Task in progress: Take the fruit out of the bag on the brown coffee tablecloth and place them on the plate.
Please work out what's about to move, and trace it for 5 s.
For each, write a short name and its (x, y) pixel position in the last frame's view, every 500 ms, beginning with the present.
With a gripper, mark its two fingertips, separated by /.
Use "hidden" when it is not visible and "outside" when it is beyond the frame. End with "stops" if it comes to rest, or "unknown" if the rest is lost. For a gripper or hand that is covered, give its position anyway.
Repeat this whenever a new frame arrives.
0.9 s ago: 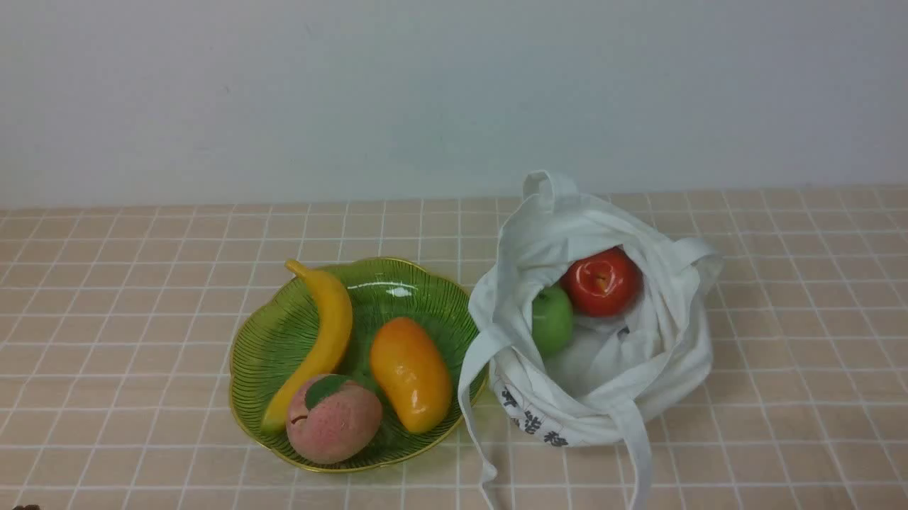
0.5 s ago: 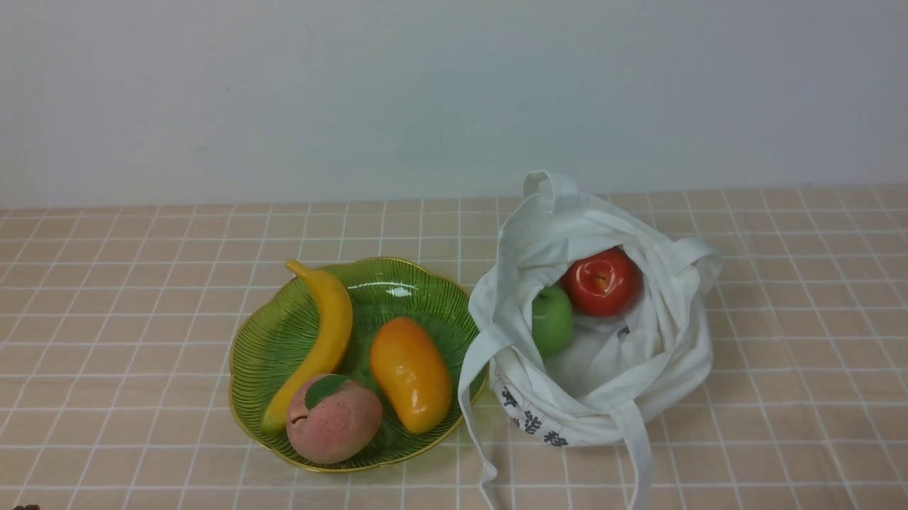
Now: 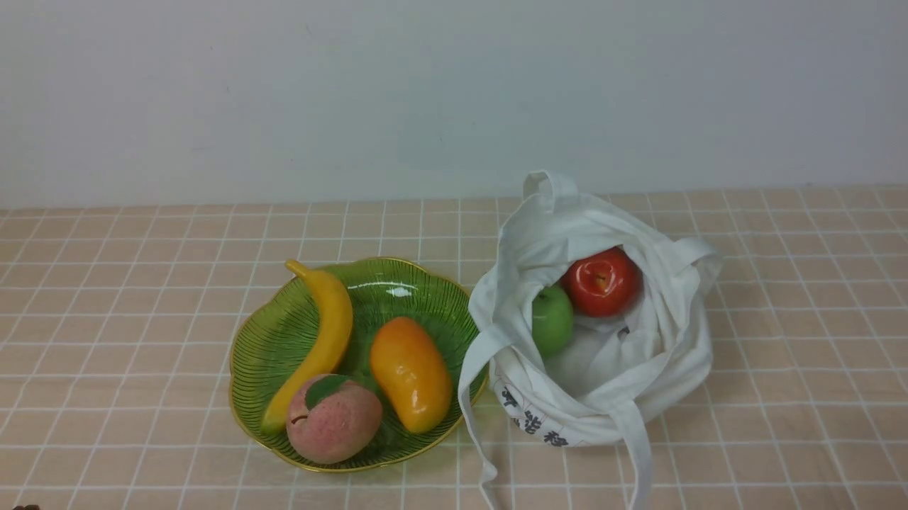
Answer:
red apple: (602, 282) (602, 282) (602, 282) (602, 282) (602, 282) (599, 282) (598, 279) (596, 273) (624, 281) (660, 292) (461, 293)
white cloth bag: (592, 323) (592, 323) (592, 323) (592, 323) (592, 323) (592, 323) (595, 314) (598, 301) (609, 303) (621, 309) (621, 309)
green apple: (542, 320) (542, 320) (542, 320) (542, 320) (542, 320) (542, 320) (544, 315) (547, 306) (556, 306) (566, 307) (566, 307)
robot's right gripper: outside outside outside outside (795, 370)/(796, 370) (615, 326)/(629, 320) (566, 285)/(630, 265) (569, 274)/(634, 260) (592, 280)/(652, 265) (633, 286)/(703, 270) (431, 259)/(492, 244)

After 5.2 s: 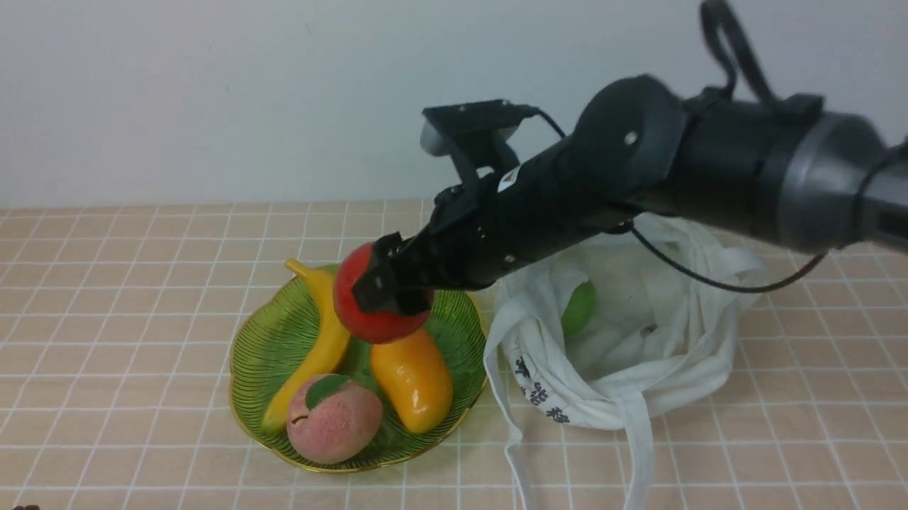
red apple: (382, 293) (372, 311) (354, 329) (355, 336) (361, 339) stops
orange mango: (411, 374) (415, 374) (424, 374) (429, 374) stops
robot's right gripper: (367, 295)/(426, 270) (354, 311)/(418, 284) (364, 292)/(420, 258) (604, 98)/(606, 97) outside (823, 379)/(823, 379) (818, 421)/(818, 421) (896, 462)/(896, 462) outside outside outside

